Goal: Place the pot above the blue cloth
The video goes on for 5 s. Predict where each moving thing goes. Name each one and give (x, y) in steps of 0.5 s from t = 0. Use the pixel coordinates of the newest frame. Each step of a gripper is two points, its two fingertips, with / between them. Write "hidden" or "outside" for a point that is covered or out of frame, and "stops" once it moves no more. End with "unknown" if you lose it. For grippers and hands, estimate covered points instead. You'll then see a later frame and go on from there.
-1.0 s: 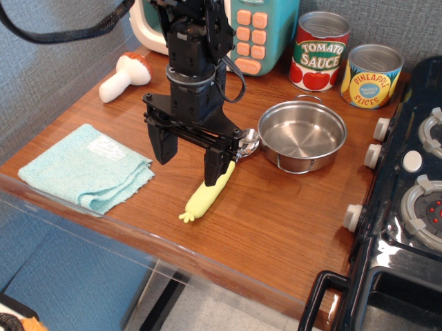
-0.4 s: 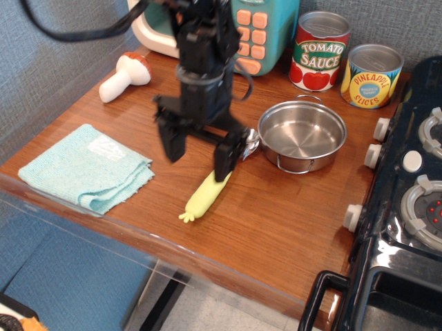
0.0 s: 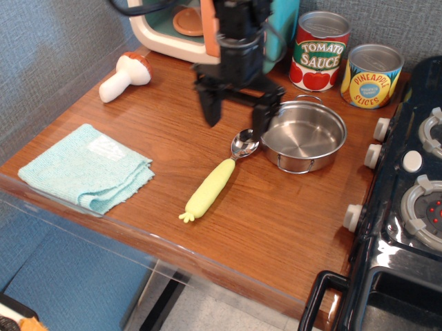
small steel pot: (302, 135) (302, 135) (303, 135) (306, 135) (311, 134) (323, 121) (276, 73) (230, 92) (191, 104) (190, 106) (189, 108)
black robot gripper: (212, 125)/(257, 140) (235, 125)/(278, 139) (244, 132)/(285, 147) (253, 134)/(281, 143) (267, 137)/(275, 139) (275, 120)/(284, 123) (224, 77)/(234, 81) (184, 92)/(194, 96) (151, 103)/(160, 105) (142, 89)/(169, 99) (139, 72)/(179, 85)

